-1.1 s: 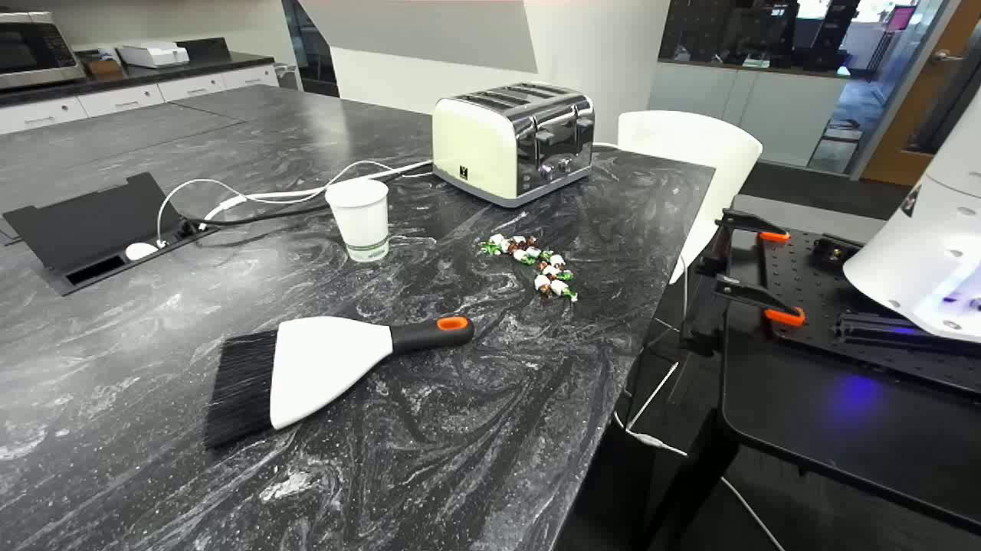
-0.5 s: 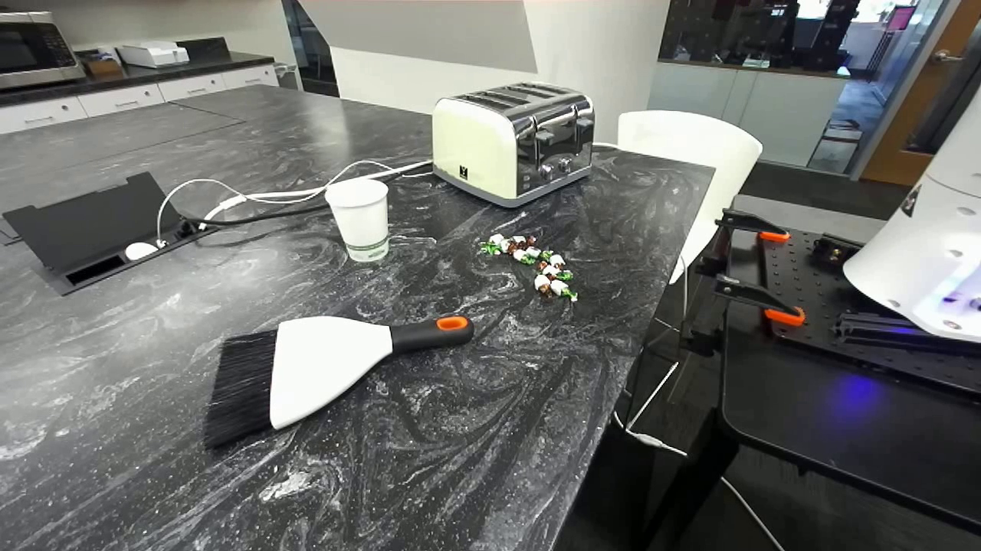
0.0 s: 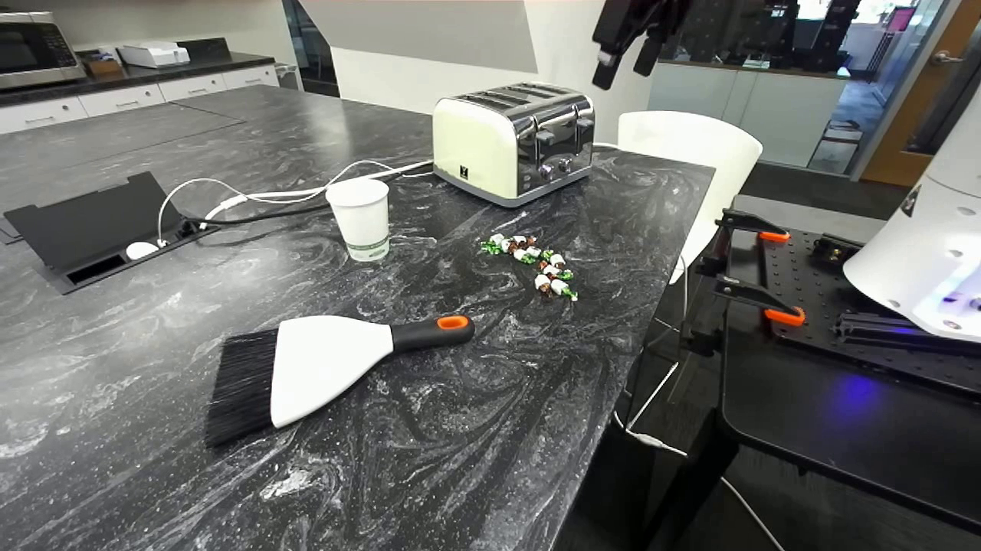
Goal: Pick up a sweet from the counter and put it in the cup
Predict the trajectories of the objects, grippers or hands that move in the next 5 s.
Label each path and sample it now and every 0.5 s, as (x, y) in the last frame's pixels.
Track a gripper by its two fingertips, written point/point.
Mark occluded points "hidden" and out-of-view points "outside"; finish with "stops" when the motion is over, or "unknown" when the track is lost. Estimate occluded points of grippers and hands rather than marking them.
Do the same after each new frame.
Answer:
white sweet with brown wrapper ends: (518, 242) (518, 242) (518, 242) (518, 242) (518, 242) (518, 242) (518, 242) (515, 242) (508, 235) (493, 195) (456, 149)
gripper: (638, 71)/(602, 84) (610, 129)/(568, 145) (604, 142)/(561, 160) (573, 185)/(532, 206) (546, 217)/(507, 233) (536, 235)/(495, 252) (537, 236)/(494, 250) (524, 246)/(499, 254) (514, 246)/(506, 249) (491, 195)/(482, 196) (467, 170)/(457, 173)

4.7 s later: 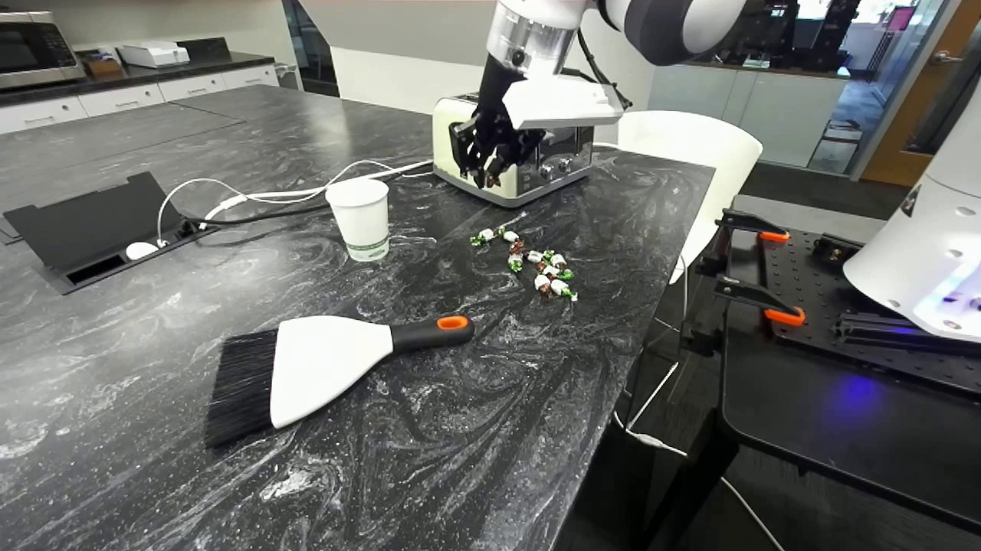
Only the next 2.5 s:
white sweet with brown wrapper ends: (487, 178) (440, 135) (386, 131) (363, 162) hidden hidden
gripper: (486, 185)/(476, 186) (445, 146)/(436, 149) (383, 136)/(373, 139) (363, 166)/(355, 171) (367, 171)/(341, 185) (372, 140)/(323, 163)

